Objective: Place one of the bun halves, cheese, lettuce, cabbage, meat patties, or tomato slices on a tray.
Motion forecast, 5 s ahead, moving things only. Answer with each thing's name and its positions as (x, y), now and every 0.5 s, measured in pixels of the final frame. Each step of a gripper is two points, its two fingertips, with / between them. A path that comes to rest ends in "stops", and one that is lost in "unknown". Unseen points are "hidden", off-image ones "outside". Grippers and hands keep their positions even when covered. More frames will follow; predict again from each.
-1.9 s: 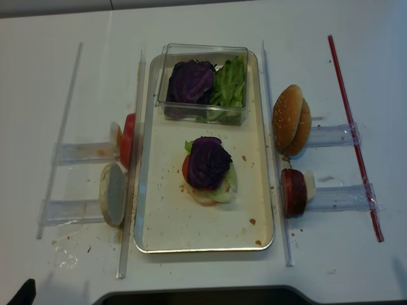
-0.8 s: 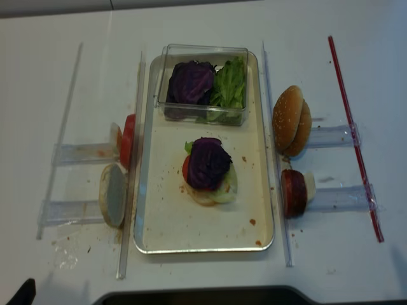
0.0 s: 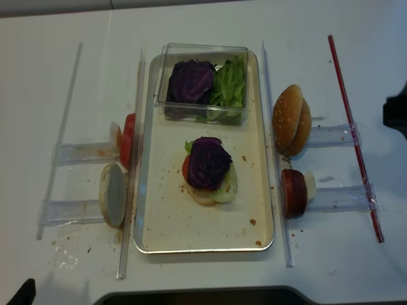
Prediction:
right gripper: outside (357, 89)/(395, 91) (341, 81)/(377, 87) (314, 82)/(348, 90) (286, 92)/(318, 99) (278, 97)/(308, 105) (275, 92)/(304, 101) (266, 100)/(299, 108) (263, 114)/(295, 117) (271, 119)/(291, 119) (272, 118)/(292, 118)

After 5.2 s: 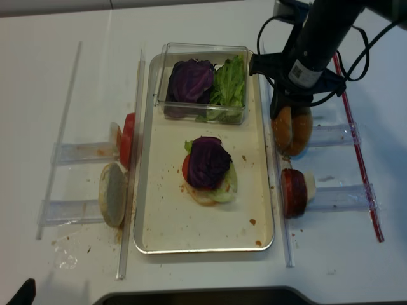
sesame-seed top bun: (282, 119) (277, 96) (267, 79) (251, 82) (225, 107) (211, 115) (200, 135) (201, 143) (202, 151) (204, 156) (206, 158)
right gripper: (273, 118)/(293, 118) (268, 94)/(288, 91) (257, 79)/(278, 76) (240, 80)/(263, 78) (217, 106)/(236, 107) (204, 113)/(223, 118) (191, 134)/(210, 136) (194, 141)/(212, 142) (197, 147)/(215, 149) (197, 151)/(220, 154) (197, 150)/(229, 157)

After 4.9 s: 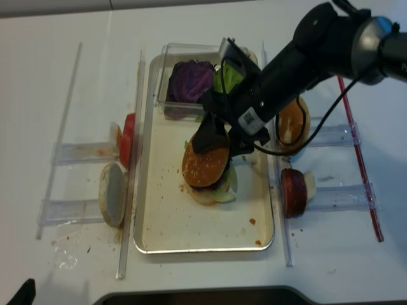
right gripper: (196, 149)/(228, 156) (202, 152)/(231, 158) (217, 150)/(242, 154) (232, 131)/(258, 131) (248, 114)/(277, 111) (267, 101)/(297, 95) (306, 78)/(338, 75) (334, 63)/(369, 63) (346, 56)/(383, 57) (355, 51)/(394, 53) outside

